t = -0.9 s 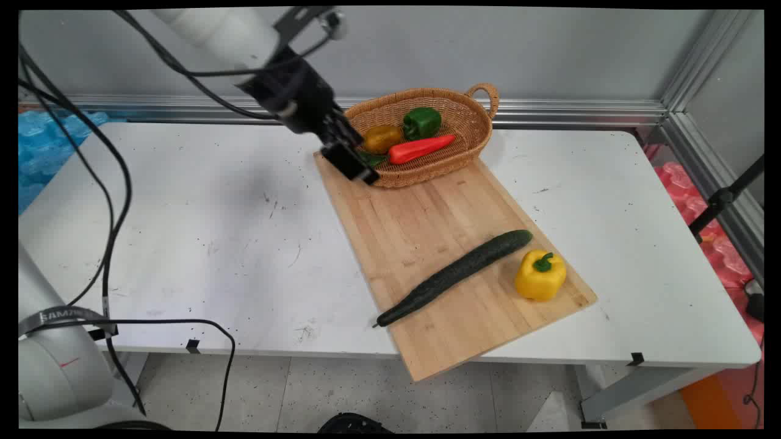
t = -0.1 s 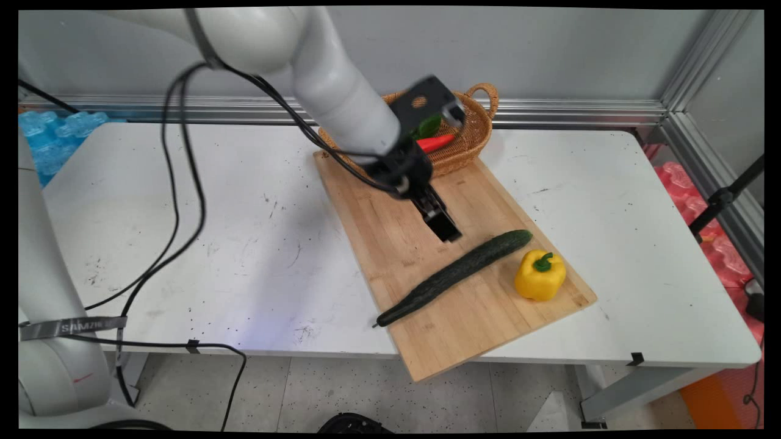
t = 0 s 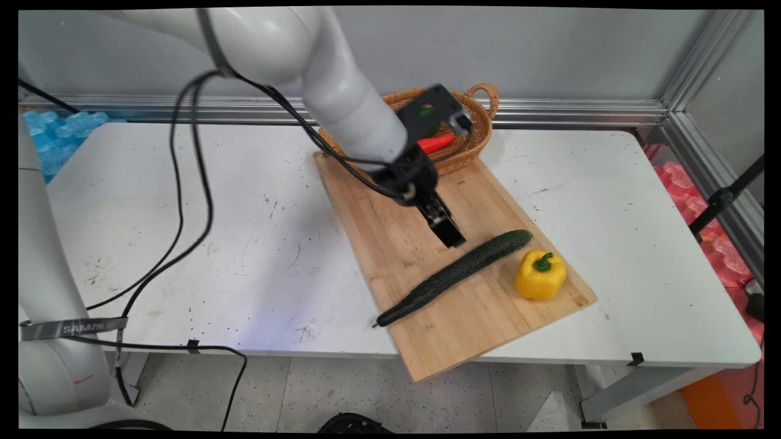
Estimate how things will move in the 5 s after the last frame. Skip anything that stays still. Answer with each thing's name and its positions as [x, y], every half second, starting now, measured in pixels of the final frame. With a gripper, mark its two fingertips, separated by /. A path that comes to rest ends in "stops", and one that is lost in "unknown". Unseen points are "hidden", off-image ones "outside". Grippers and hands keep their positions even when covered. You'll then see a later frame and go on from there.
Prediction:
dark green cucumber: [454, 273] [454, 273] [454, 273] [455, 272] [446, 255] [439, 227] [428, 182] [406, 126] [395, 95] [405, 110] [415, 125]
black robot gripper: [459, 245]/[441, 210] [474, 274]/[454, 239] [479, 288]/[459, 254] [473, 282]/[462, 262] [462, 267]/[453, 248] [452, 239]/[444, 220] [438, 191]/[432, 173] [416, 134]/[412, 116] [408, 101]/[404, 85] [419, 115]/[415, 99] [430, 129]/[426, 113]

